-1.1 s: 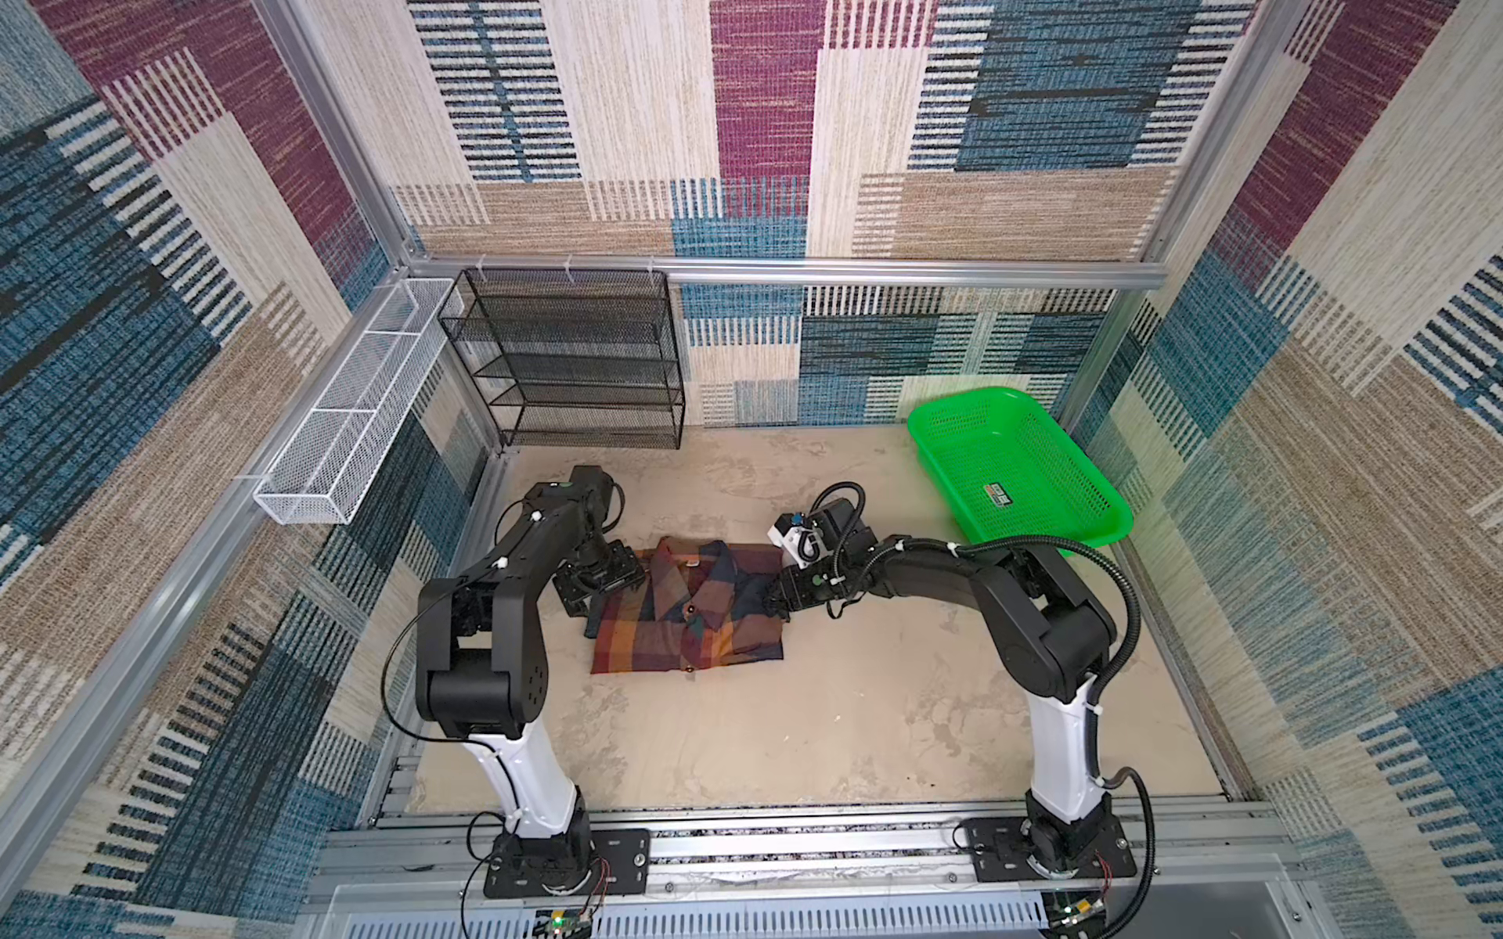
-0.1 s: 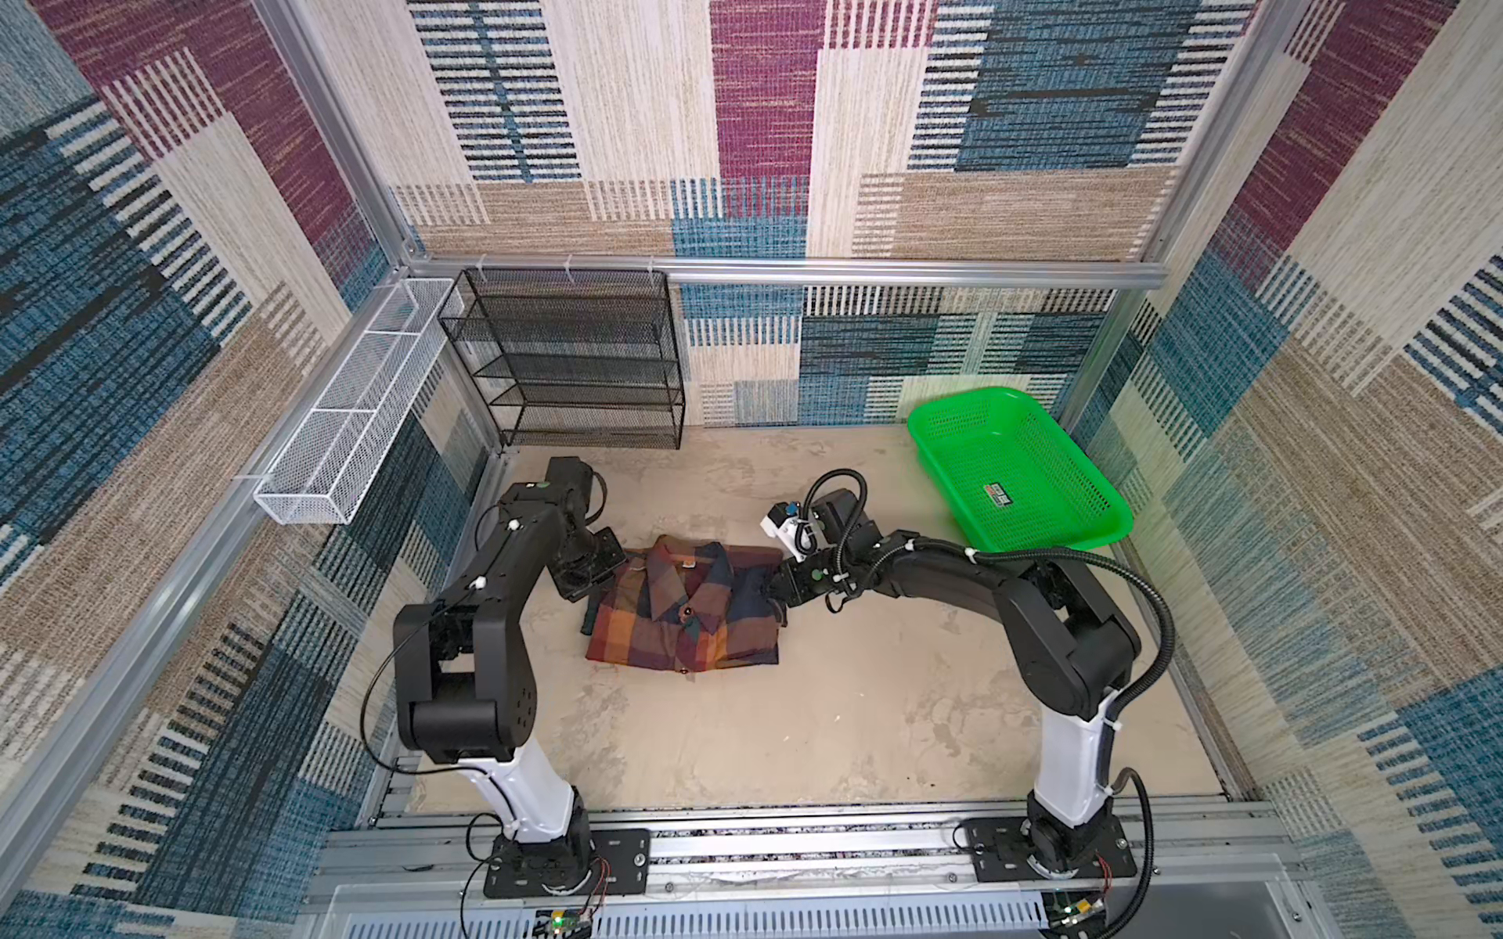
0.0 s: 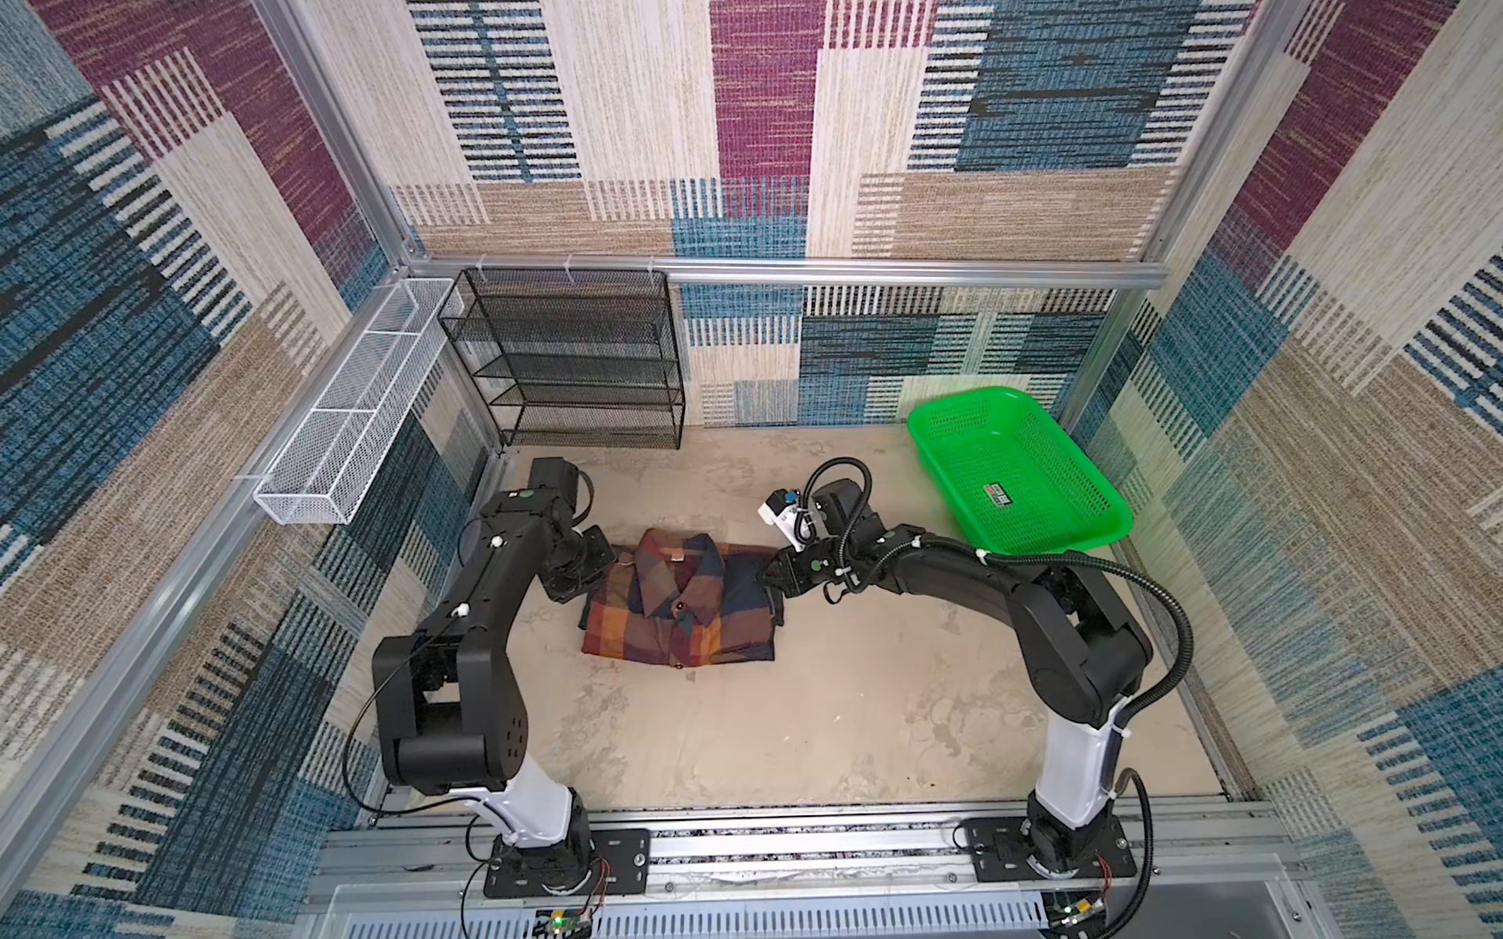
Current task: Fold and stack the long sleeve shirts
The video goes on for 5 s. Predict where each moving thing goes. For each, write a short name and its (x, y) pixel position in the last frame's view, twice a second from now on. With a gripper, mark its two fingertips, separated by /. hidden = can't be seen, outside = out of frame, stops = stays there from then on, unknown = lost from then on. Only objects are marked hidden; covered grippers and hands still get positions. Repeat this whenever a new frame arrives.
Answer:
folded plaid shirt: (681, 599) (673, 585) (677, 584) (679, 585) (610, 583) (532, 586) (510, 587) stops
robot's left gripper: (599, 584)/(600, 583) (579, 574)/(580, 573) (548, 566)/(584, 538) (483, 639)/(544, 592) (465, 661)/(529, 612) (464, 665)/(528, 615) (478, 663)/(541, 615) (518, 649)/(577, 611) (519, 626)/(579, 598) (536, 597)/(594, 580) (552, 571)/(610, 560)
robot's right gripper: (755, 578)/(756, 577) (751, 573)/(752, 573) (752, 567)/(771, 562) (761, 582)/(789, 583) (671, 587)/(696, 587) (586, 577)/(612, 576) (655, 567)/(703, 547) (892, 569)/(957, 558) (984, 545)/(1050, 558) (980, 545)/(1043, 556) (981, 532)/(1043, 541)

